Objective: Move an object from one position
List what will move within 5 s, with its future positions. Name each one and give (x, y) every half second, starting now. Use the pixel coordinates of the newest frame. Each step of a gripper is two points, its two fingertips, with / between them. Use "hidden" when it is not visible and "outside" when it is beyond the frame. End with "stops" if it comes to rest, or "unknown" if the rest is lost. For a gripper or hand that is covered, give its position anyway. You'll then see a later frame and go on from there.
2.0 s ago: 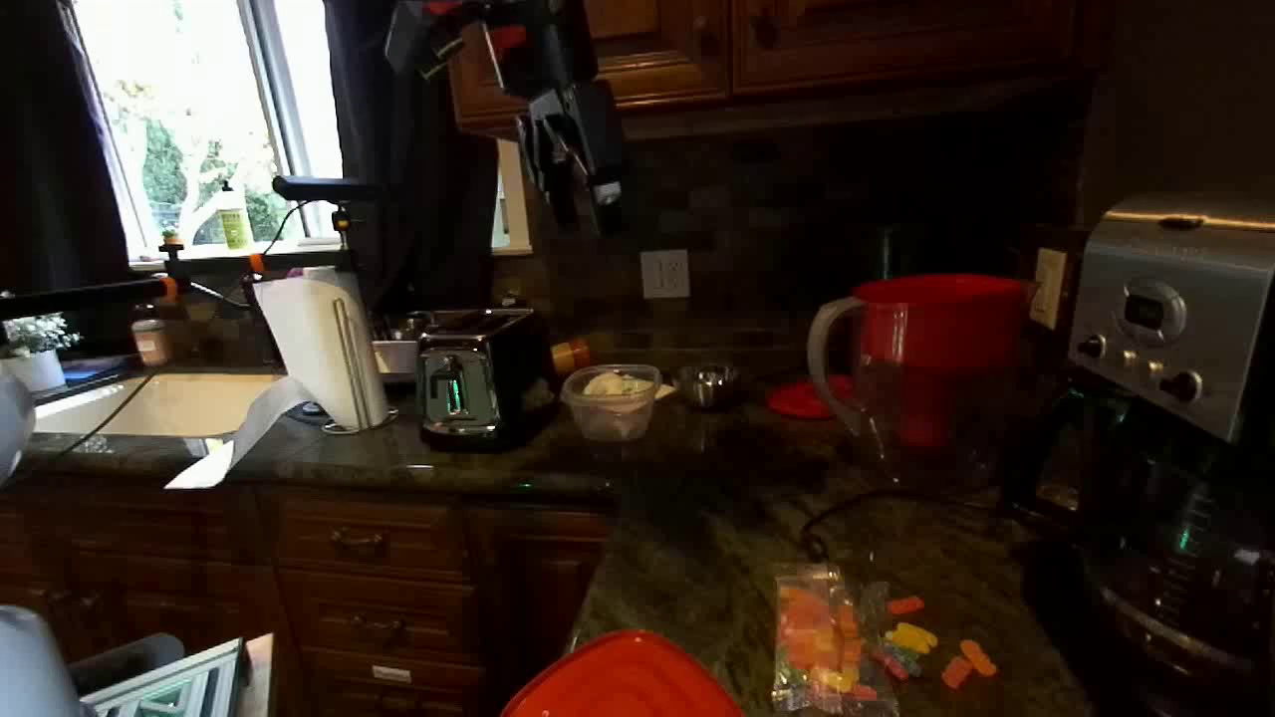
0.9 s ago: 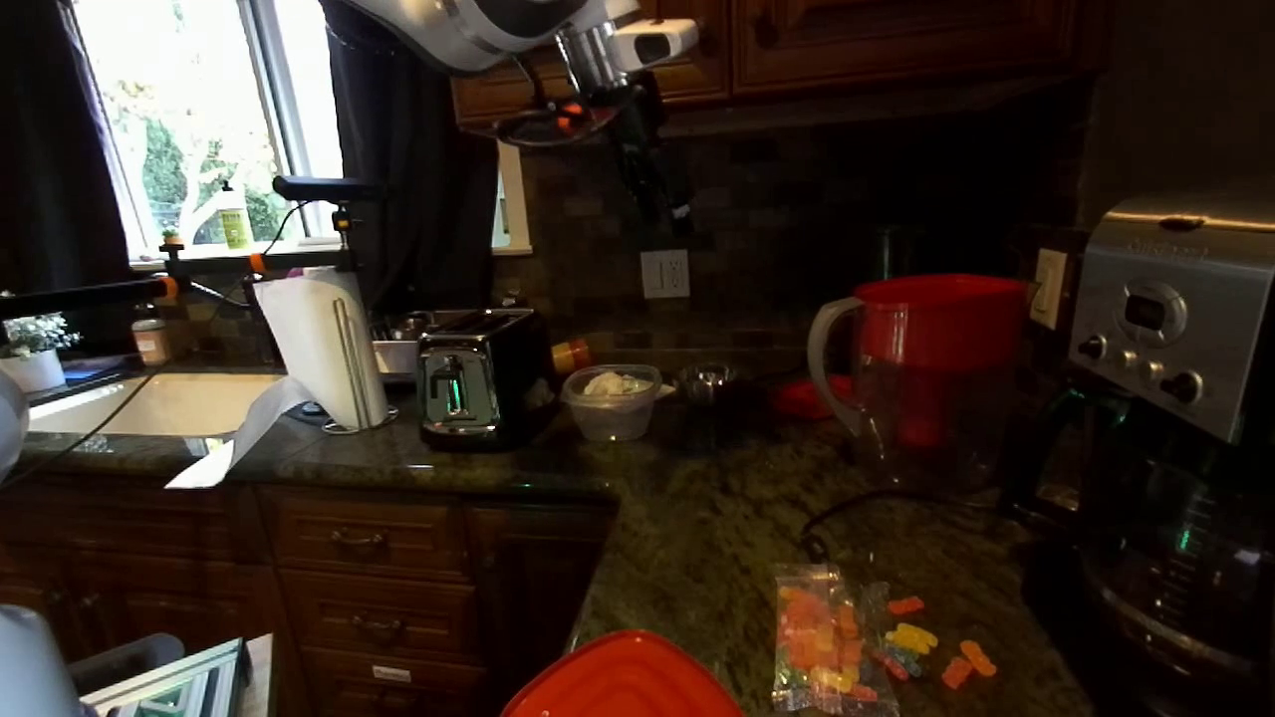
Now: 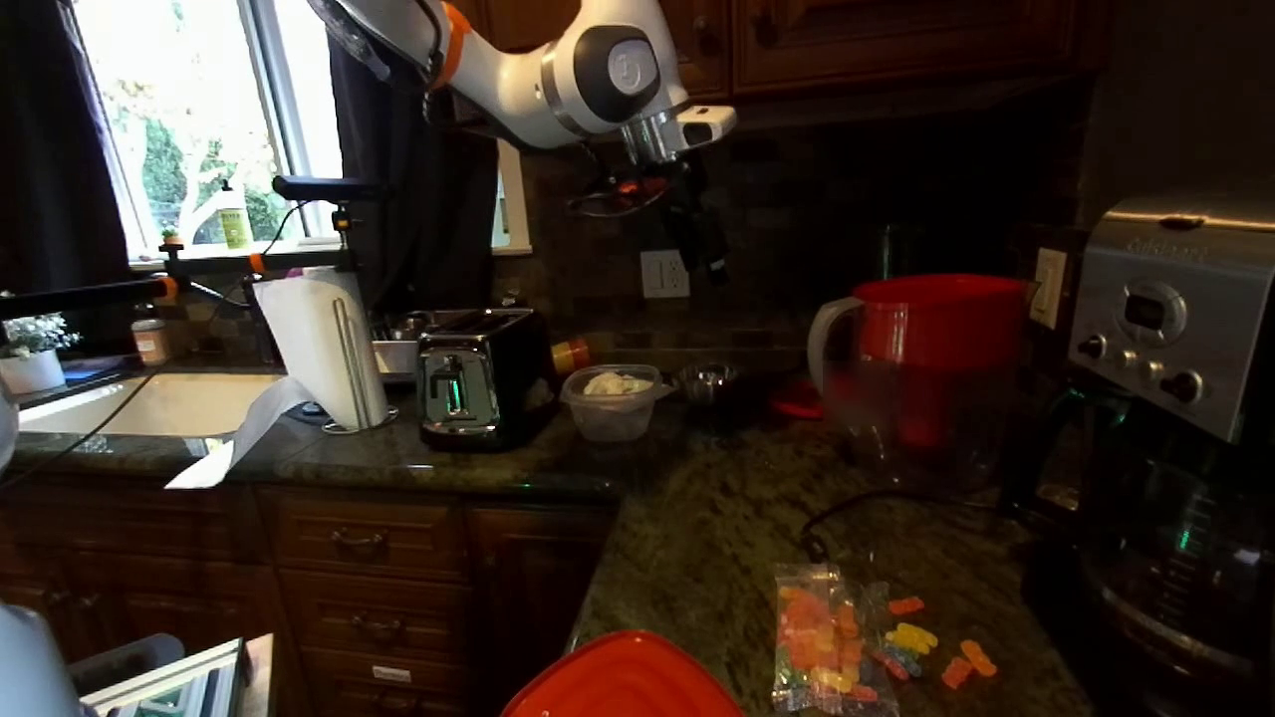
red pitcher lid: (815, 396) (815, 396) (815, 396) (815, 396) (815, 396) (815, 396) (815, 396) (803, 380) (804, 336) (812, 276) (827, 235)
gripper: (723, 283)/(696, 269) (748, 335)/(722, 319) (771, 336)/(747, 317) (781, 364)/(770, 344) (767, 385)/(761, 363) (795, 406)/(792, 383) (796, 413)/(795, 405) (797, 400)/(797, 400) (805, 352)/(805, 352) (807, 279)/(807, 279) (807, 237)/(807, 237)

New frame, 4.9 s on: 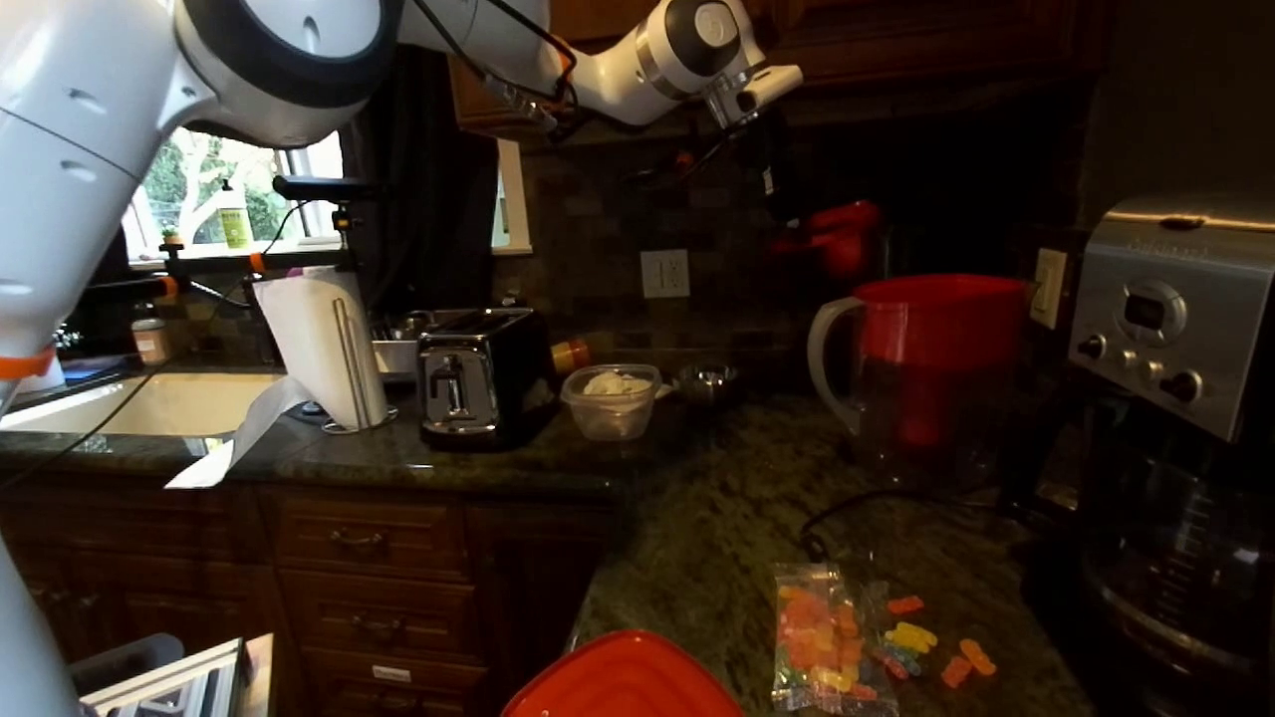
red pitcher lid: (827, 235) (832, 231) (862, 199) (878, 180) (883, 172) (889, 144) (931, 154) (906, 177) (904, 172) (910, 162) (943, 188)
gripper: (809, 239)/(809, 239) (806, 241)/(807, 240) (822, 220)/(823, 219) (825, 205)/(825, 205) (820, 206)/(820, 205) (820, 176)/(821, 175) (853, 176)/(854, 175) (805, 213)/(806, 212) (799, 207)/(800, 207) (813, 180)/(814, 179) (834, 230)/(836, 230)

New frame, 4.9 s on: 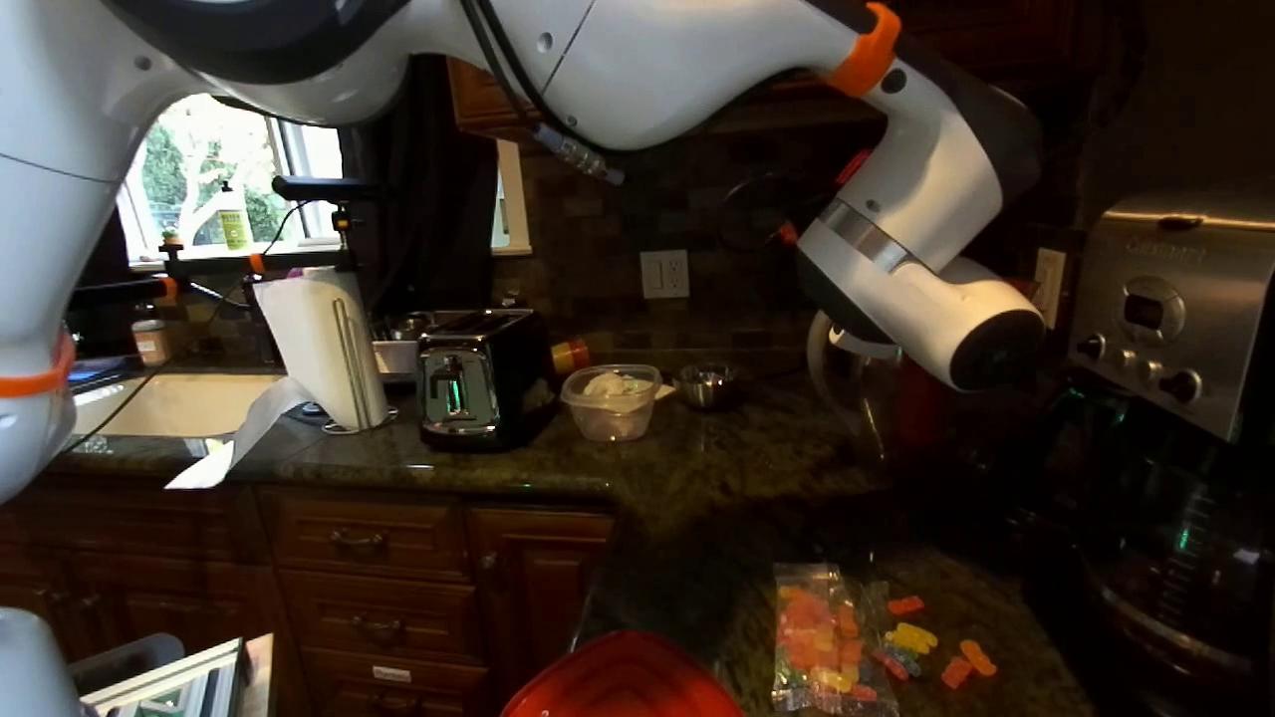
red pitcher lid: (936, 187) (987, 197) (993, 188) (961, 195) (931, 205) (914, 212) (909, 218) (921, 231) (934, 255) (947, 261) (952, 267)
gripper: (830, 227)/(831, 227) (883, 231)/(884, 231) (886, 228)/(888, 228) (849, 229)/(850, 229) (808, 241)/(810, 241) (795, 229)/(796, 228) (809, 232)/(811, 232) (826, 233)/(828, 233) (822, 247)/(840, 244) (816, 260)/(880, 253) (849, 284)/(930, 278)

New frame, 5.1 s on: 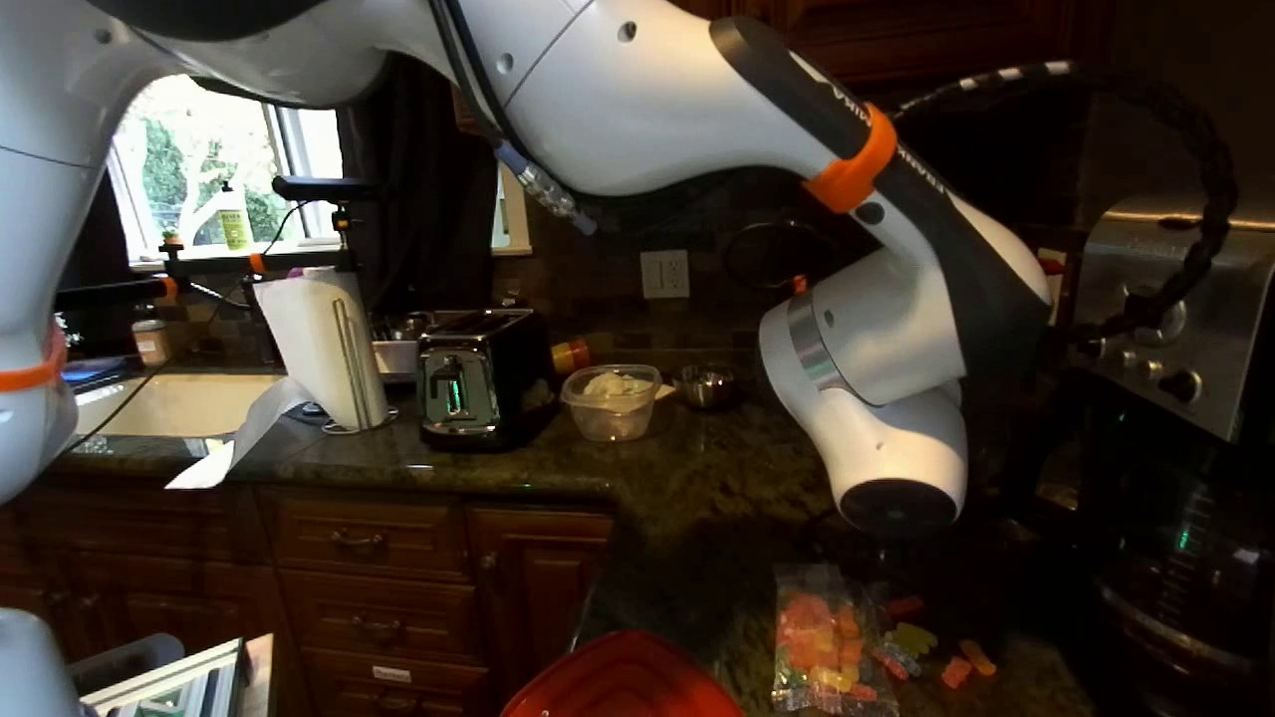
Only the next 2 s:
gripper: (859, 286)/(941, 280) (874, 298)/(961, 291) (865, 301)/(953, 293) (851, 295)/(937, 284) (808, 255)/(891, 230)

